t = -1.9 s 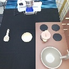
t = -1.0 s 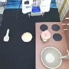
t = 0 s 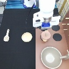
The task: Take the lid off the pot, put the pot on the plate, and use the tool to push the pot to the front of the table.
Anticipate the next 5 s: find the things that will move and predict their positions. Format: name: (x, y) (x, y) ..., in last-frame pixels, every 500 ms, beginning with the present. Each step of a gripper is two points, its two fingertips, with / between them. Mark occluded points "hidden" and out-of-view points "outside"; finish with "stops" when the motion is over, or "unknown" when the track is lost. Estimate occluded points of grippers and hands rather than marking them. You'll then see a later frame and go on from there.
pink pot lid: (46, 35) (46, 35) (46, 35) (46, 35) (46, 35) (47, 34) (48, 30) (48, 24) (47, 21) (45, 22) (43, 24)
gripper: (40, 28)/(50, 28) (41, 33)/(49, 32) (41, 35)/(49, 34) (41, 35)/(49, 35) (44, 35)/(48, 35) (47, 34)/(48, 34) (48, 31)/(49, 31) (48, 24)/(49, 24) (47, 20)/(47, 20) (44, 21)/(45, 21) (42, 24)/(43, 24)

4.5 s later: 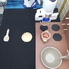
pink pot lid: (45, 22) (43, 24) (44, 26) (42, 28) (42, 28) (42, 28) (42, 28) (42, 28) hidden hidden hidden
gripper: (44, 21)/(45, 21) (42, 24)/(43, 24) (43, 26)/(44, 26) (43, 27)/(43, 27) (42, 25)/(47, 25) (41, 20)/(49, 20) (41, 21)/(50, 20) (40, 23)/(50, 23) (38, 31)/(47, 31) (38, 33)/(46, 34) (38, 35)/(46, 35)

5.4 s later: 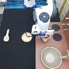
pink pot with cream handles: (46, 36) (46, 36) (46, 36) (46, 36) (46, 36) (47, 36) (47, 36) (43, 36) (38, 36) (35, 36) (33, 35)
reddish toy food: (46, 36) (46, 36) (46, 36) (46, 36) (47, 36) (47, 36) (47, 36) (44, 35) (39, 36) (36, 36) (34, 35)
gripper: (38, 35)/(46, 35) (38, 36)/(45, 36) (38, 37)/(45, 37) (38, 37)/(45, 37) (40, 37)/(43, 37) (42, 37)/(43, 37) (42, 36)/(43, 36) (38, 36)/(39, 36) (33, 36)/(34, 36) (28, 37)/(30, 37) (28, 35)/(29, 35)

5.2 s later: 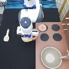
pink pot with cream handles: (32, 35) (29, 35) (27, 35) (27, 35) (26, 35) stops
reddish toy food: (33, 35) (29, 35) (27, 35) (28, 35) (27, 35) stops
gripper: (28, 35)/(29, 35) (23, 35)/(25, 35) (22, 35)/(23, 35) (23, 36)/(24, 36) (22, 36)/(24, 36) (22, 36)/(26, 36) (19, 33)/(26, 34) (13, 30)/(21, 30) (5, 28)/(14, 29) outside/(7, 27) outside/(4, 27)

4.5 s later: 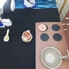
cream slotted spatula: (7, 36) (7, 36) (7, 36) (7, 36) (7, 36) (7, 36) (7, 36) (6, 35) (6, 31) (9, 26) (15, 25)
gripper: outside/(7, 27) outside/(4, 27) outside/(7, 30) (2, 31)/(9, 32) (4, 32)/(10, 32) (4, 32)/(10, 32) (6, 32)/(9, 32) (6, 31)/(8, 31) (6, 27)/(8, 27) (9, 23)/(11, 23) (14, 22)/(16, 21)

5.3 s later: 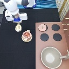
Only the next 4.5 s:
pink pot with cream handles: (27, 36) (27, 36) (27, 36) (27, 36) (27, 36) (26, 37) (26, 41) (25, 44) (23, 47) (23, 49)
reddish toy food: (27, 35) (27, 35) (27, 35) (27, 35) (27, 35) (27, 37) (26, 41) (25, 44) (24, 47) (23, 49)
cream round plate: (27, 37) (27, 37) (27, 37) (27, 37) (27, 37) (27, 39) (26, 43) (25, 45) (24, 48) (24, 50)
cream slotted spatula: (19, 25) (24, 24) (28, 23) (30, 22) (29, 23) (28, 26) (28, 30) (26, 34) (24, 37) (23, 37)
gripper: (18, 22)/(20, 22) (24, 21)/(26, 21) (28, 19)/(29, 19) (29, 19)/(30, 18) (28, 20)/(30, 19) (28, 23)/(29, 23) (27, 27)/(29, 27) (26, 31)/(28, 31) (24, 34)/(26, 34) (23, 34)/(25, 34)

